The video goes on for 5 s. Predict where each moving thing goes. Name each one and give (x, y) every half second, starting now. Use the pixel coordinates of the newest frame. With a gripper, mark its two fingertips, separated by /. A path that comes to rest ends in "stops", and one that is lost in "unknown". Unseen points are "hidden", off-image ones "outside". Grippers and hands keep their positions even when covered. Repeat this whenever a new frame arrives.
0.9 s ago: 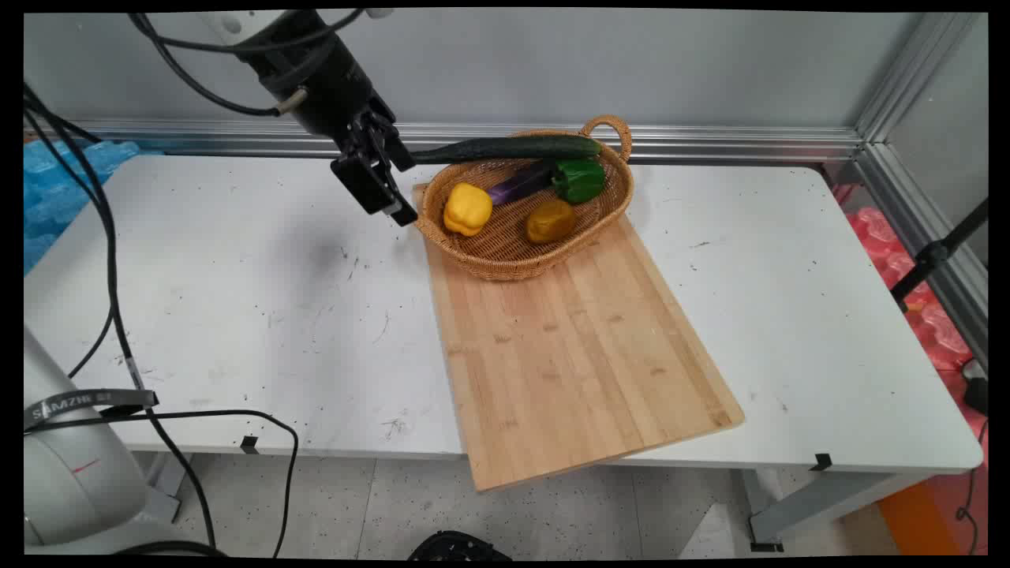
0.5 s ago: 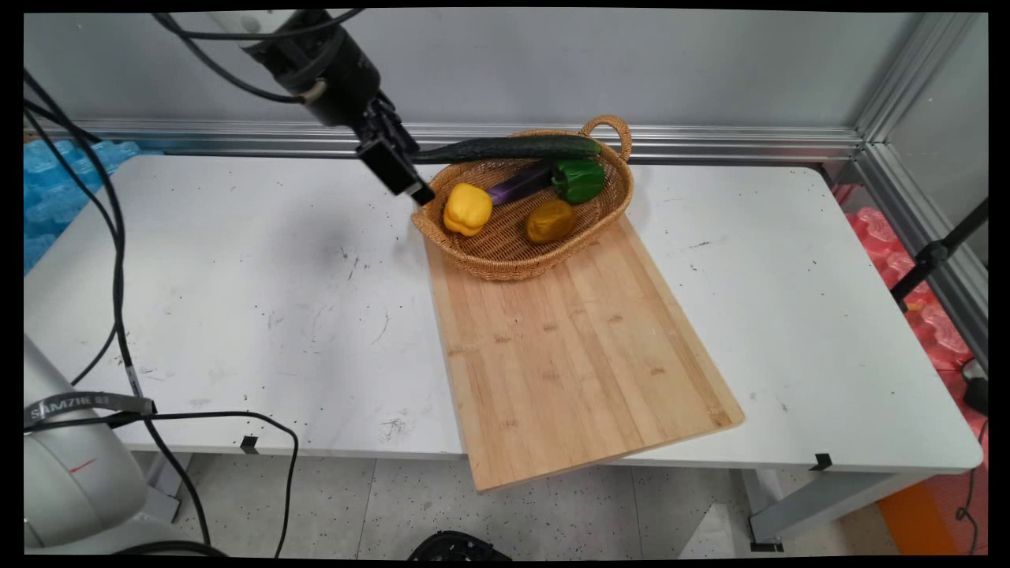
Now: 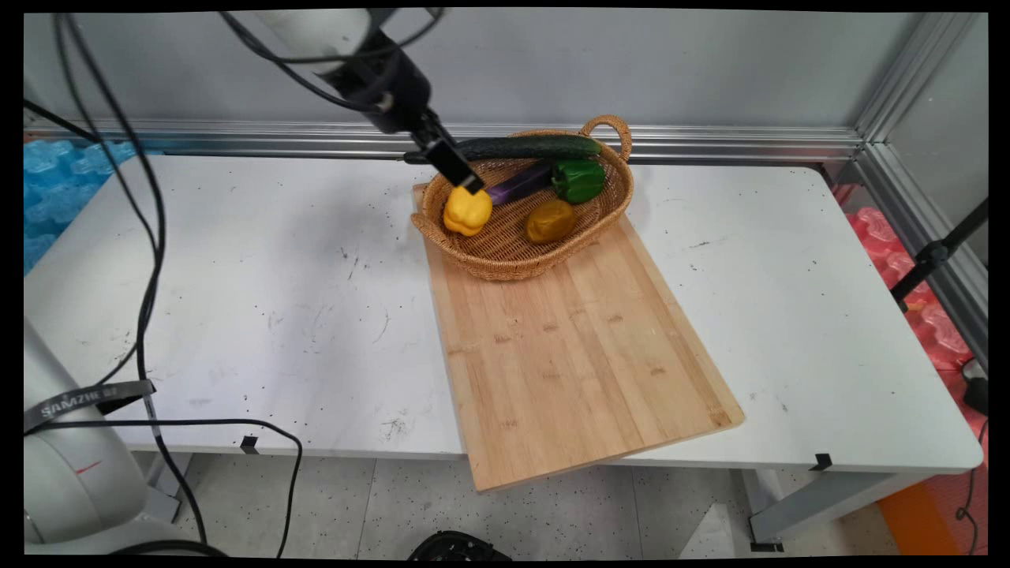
brown potato: (551, 221) (551, 221) (551, 221) (551, 221) (549, 213) (551, 182) (572, 187) (601, 226) (625, 275) (642, 323) (646, 355)
black robot gripper: (477, 189)/(459, 156) (521, 195)/(504, 165) (546, 213)/(528, 184) (565, 232)/(546, 202) (560, 225)/(549, 204) (560, 198)/(550, 175) (580, 203)/(569, 179) (607, 245)/(599, 218) (626, 294)/(620, 266) (637, 342)/(633, 313) (632, 374)/(635, 340)

